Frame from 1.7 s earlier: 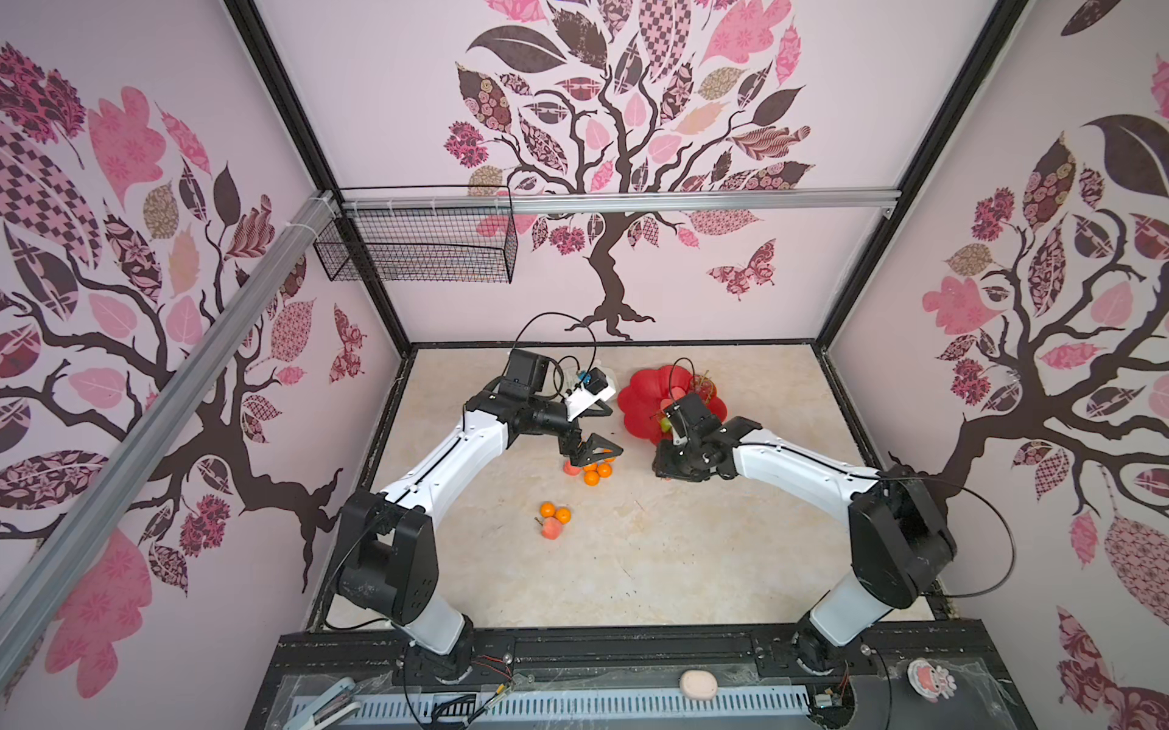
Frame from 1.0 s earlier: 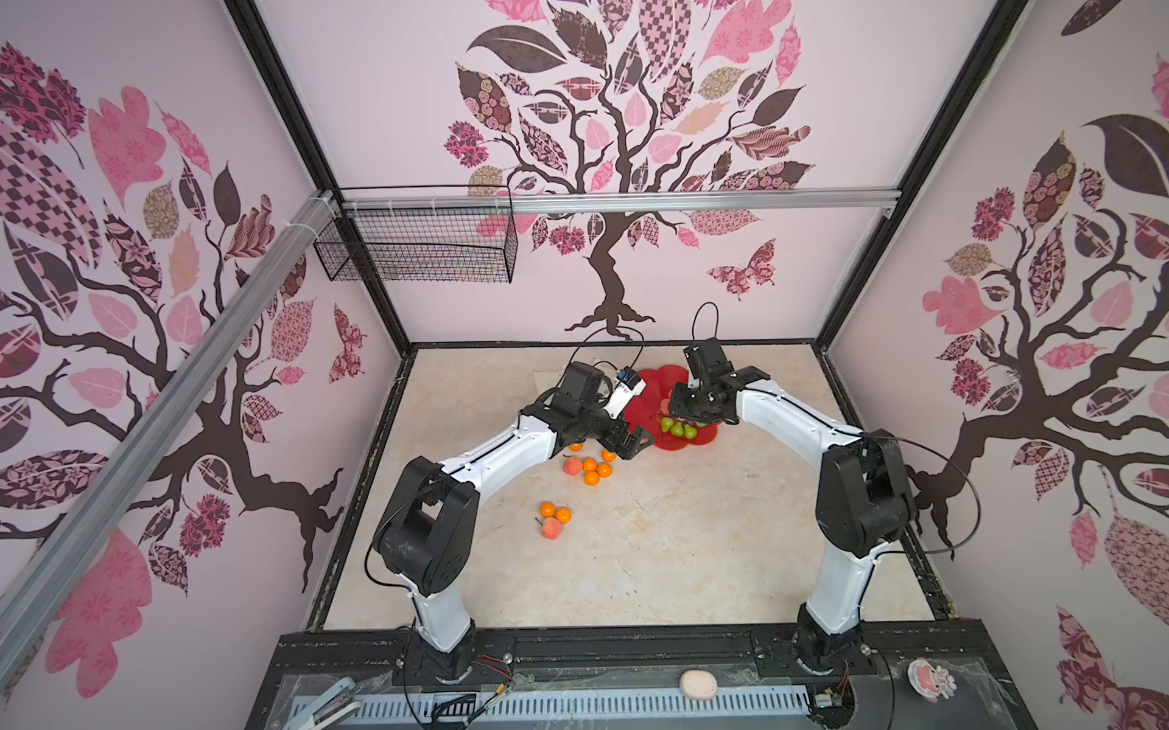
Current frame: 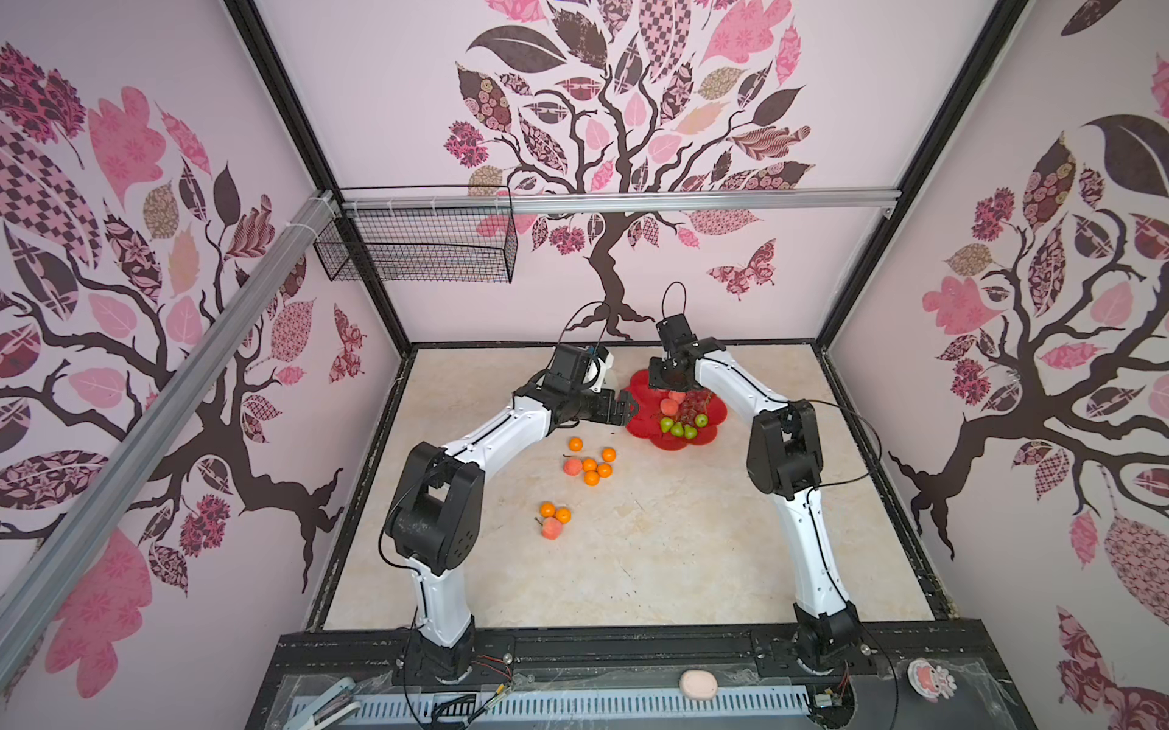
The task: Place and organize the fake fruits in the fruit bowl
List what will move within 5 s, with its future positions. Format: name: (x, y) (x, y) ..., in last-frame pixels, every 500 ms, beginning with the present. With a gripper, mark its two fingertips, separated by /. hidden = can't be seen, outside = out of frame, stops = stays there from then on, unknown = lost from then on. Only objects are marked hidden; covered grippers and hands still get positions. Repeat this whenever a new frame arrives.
small orange: (590, 476) (590, 476) (590, 476) (590, 476) (590, 476) (590, 476) (590, 479) (590, 484) (589, 490) (587, 497) (584, 504)
robot's left gripper: (599, 403)/(636, 407) (600, 403)/(636, 407) (593, 397)/(631, 399) (564, 411)/(606, 408) (516, 457)/(559, 445) (494, 473)/(530, 452) (489, 465)/(523, 443) (489, 463)/(522, 441) (490, 462)/(524, 441) (493, 459)/(527, 441) (534, 445)/(571, 432)
robot's right gripper: (652, 380)/(669, 382) (651, 387)/(669, 389) (655, 387)/(674, 389) (632, 416)/(653, 416) (593, 449)/(614, 444) (569, 466)/(589, 457) (563, 468)/(582, 458) (565, 475)/(583, 464) (566, 473)/(581, 464) (566, 471)/(580, 463) (608, 424)/(623, 420)

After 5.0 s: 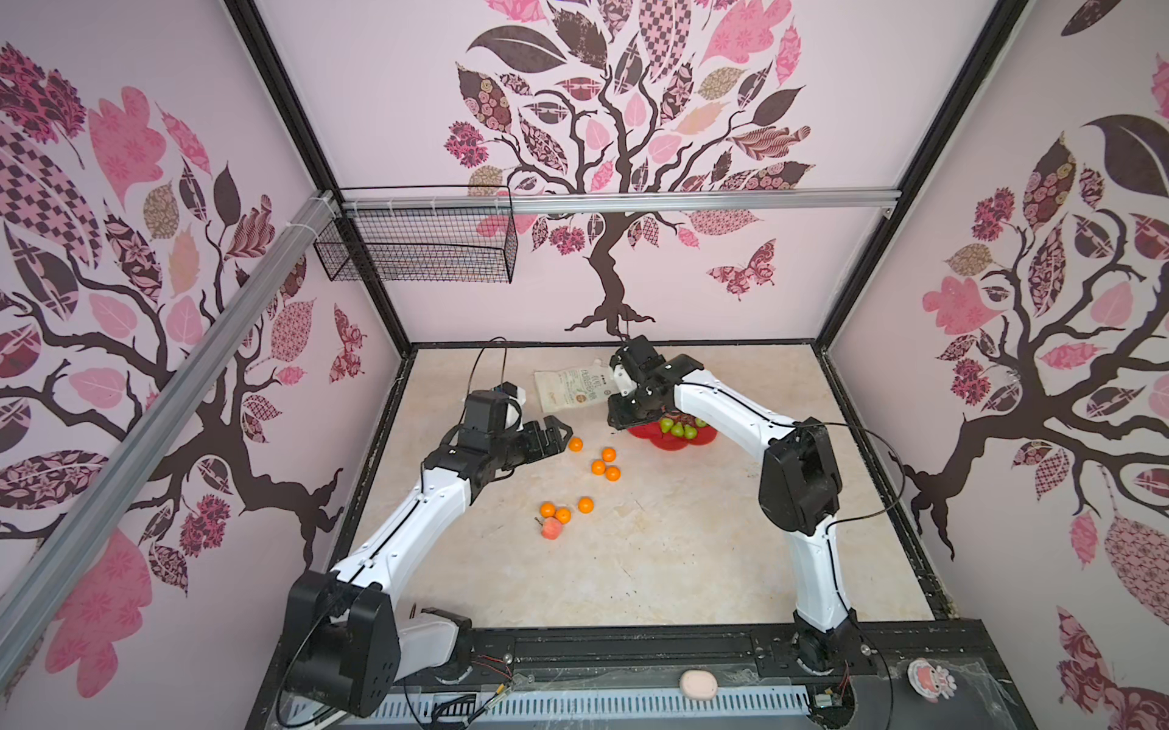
robot's left gripper: (534, 445)/(571, 432) (582, 417)/(619, 406) (606, 405)/(643, 397) (606, 405)/(641, 394) (606, 403)/(641, 392) (606, 405)/(641, 393) (607, 401)/(642, 390) (569, 420)/(609, 408) (511, 482)/(554, 465) (472, 528)/(514, 500) (471, 531)/(509, 500)
robot's right gripper: (608, 424)/(623, 420) (647, 408)/(663, 407) (655, 394)/(670, 393) (653, 395)/(669, 394) (652, 398)/(669, 397) (651, 399)/(670, 398) (651, 398)/(670, 397) (636, 400)/(657, 398) (577, 484)/(598, 474) (561, 526)/(584, 517) (546, 525)/(570, 517)

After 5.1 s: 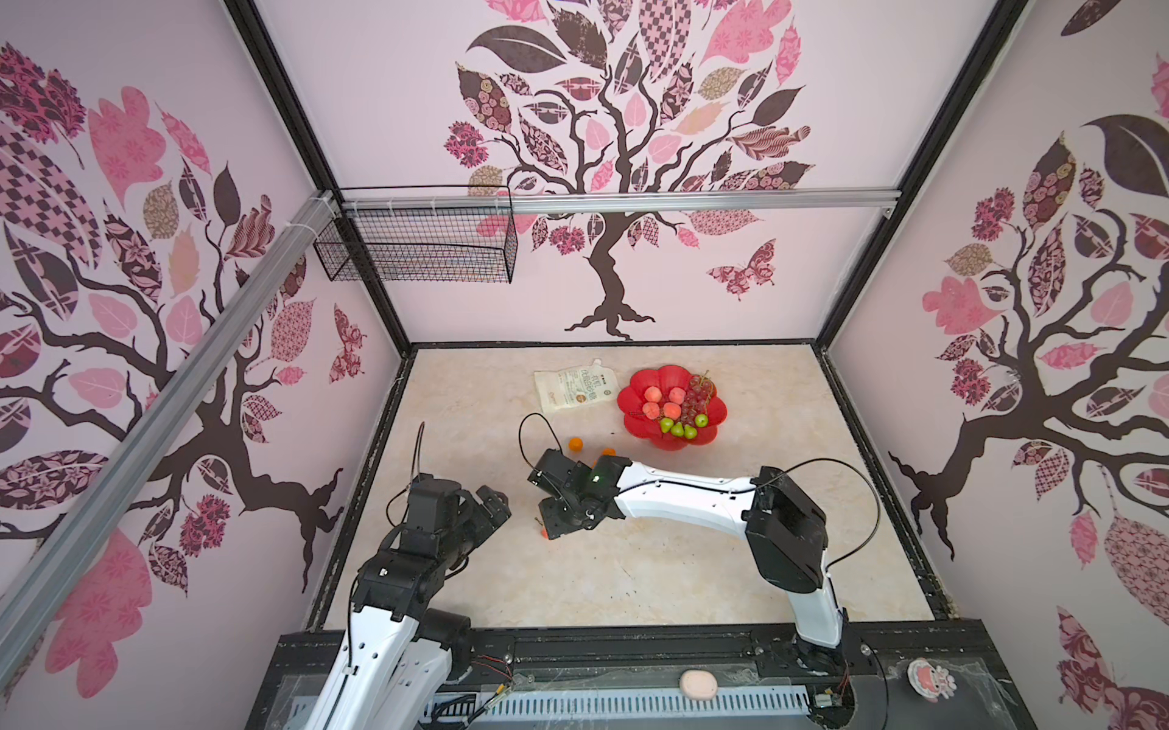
robot's left gripper: (468, 533)/(505, 499) (464, 534)/(498, 497) (463, 530)/(497, 493) (464, 527)/(499, 491) (464, 525)/(500, 490) (480, 519)/(516, 489) (520, 495)/(558, 474) (577, 445)/(615, 431) (599, 411)/(638, 403) (599, 395)/(635, 388) (606, 386)/(642, 382)
robot's right gripper: (546, 526)/(569, 518) (546, 538)/(569, 532) (539, 534)/(564, 527) (539, 535)/(562, 528) (541, 535)/(561, 528) (560, 536)/(579, 529) (610, 501)/(629, 498) (669, 441)/(688, 443) (668, 396)/(686, 399) (658, 378)/(674, 381) (659, 385)/(675, 387)

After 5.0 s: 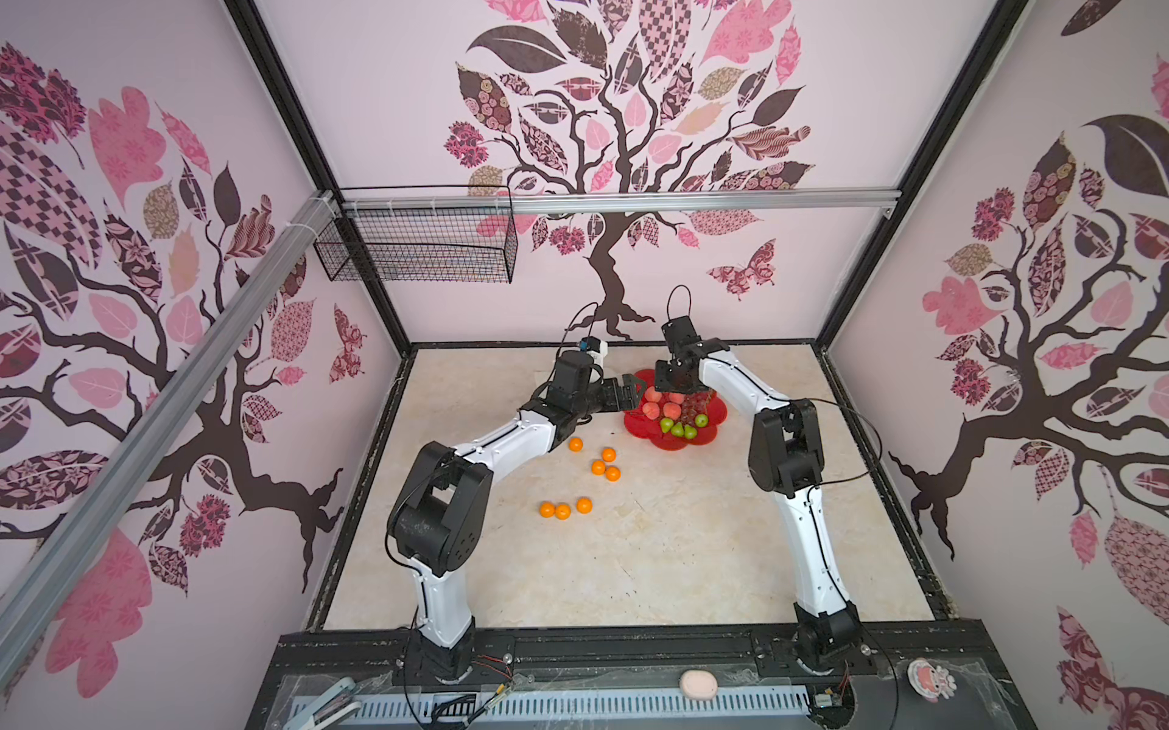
robot's left gripper: (608, 387)/(643, 383) (616, 388)/(652, 387) (617, 391)/(654, 392) (613, 379)/(652, 382) (574, 388)/(616, 389) (534, 423)/(573, 417) (510, 425)/(542, 408) stops
robot's right gripper: (659, 384)/(675, 386) (656, 384)/(674, 386) (656, 384)/(675, 386) (664, 372)/(686, 375) (630, 404)/(653, 403) (587, 428)/(609, 424) (573, 436)/(593, 431) (566, 448)/(584, 443) stops

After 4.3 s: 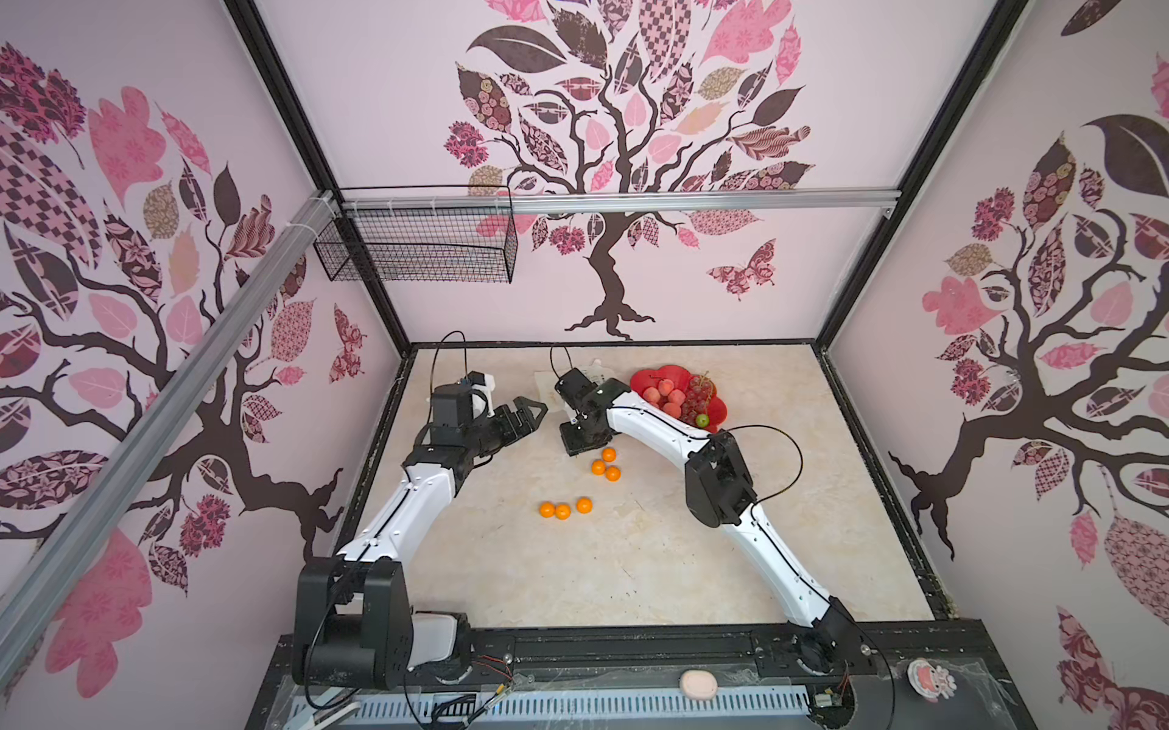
robot's left gripper: (516, 425)/(545, 408) (516, 425)/(546, 407) (516, 425)/(546, 407) (518, 425)/(547, 408) (532, 419)/(560, 406) (568, 438)/(598, 430) (598, 440)/(631, 438) (596, 442)/(630, 441) (595, 444)/(629, 443) (595, 445)/(629, 444) (587, 424)/(623, 428)
robot's right gripper: (567, 452)/(583, 447) (565, 449)/(582, 444) (567, 448)/(581, 444) (568, 448)/(581, 444) (577, 415)/(591, 413) (637, 421)/(649, 420) (647, 424)/(660, 424) stops

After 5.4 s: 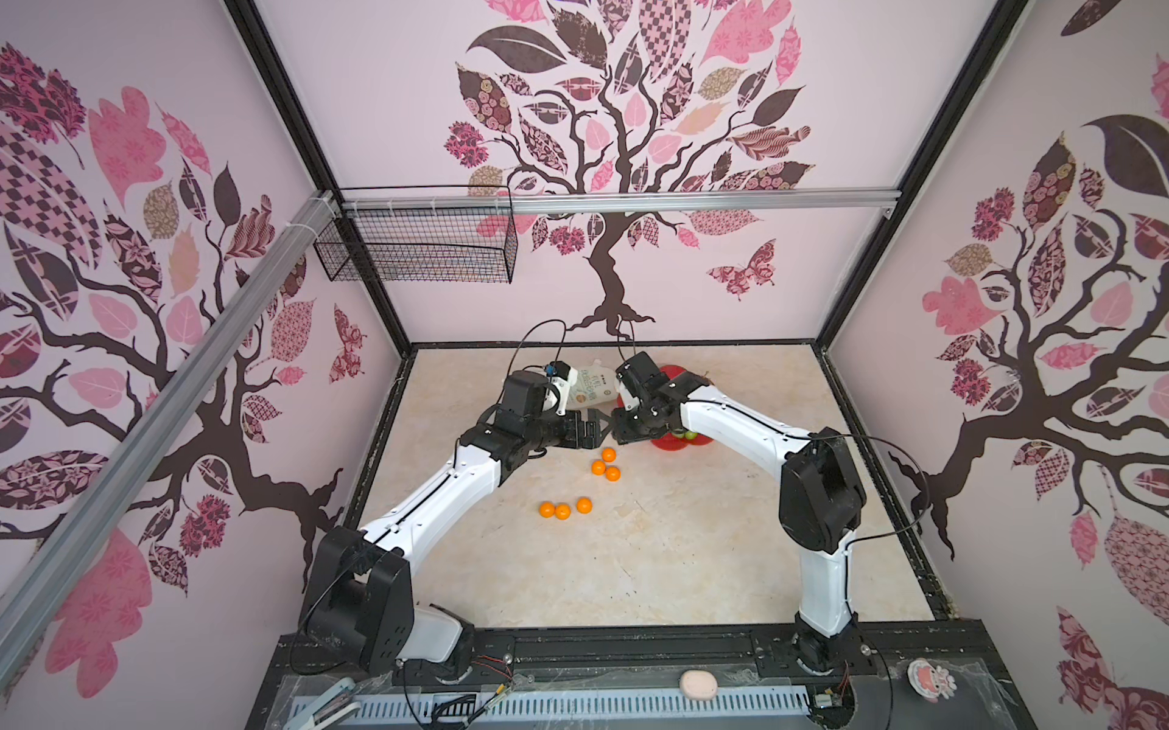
small orange: (608, 454) (608, 454) (608, 454) (608, 454) (608, 454) hidden hidden hidden (661, 433) stops
robot's left gripper: (575, 420)/(612, 423) (555, 413)/(589, 406) (539, 410)/(570, 397) (541, 412)/(571, 399) (542, 413)/(572, 400) (550, 419)/(579, 406) (593, 437)/(626, 433) (602, 441)/(637, 442) stops
robot's right gripper: (615, 434)/(632, 431) (597, 442)/(615, 440) (599, 452)/(617, 450) (601, 457)/(618, 455) (602, 456)/(616, 454) (609, 452)/(623, 451) (646, 435)/(660, 436) (654, 422)/(668, 424) stops

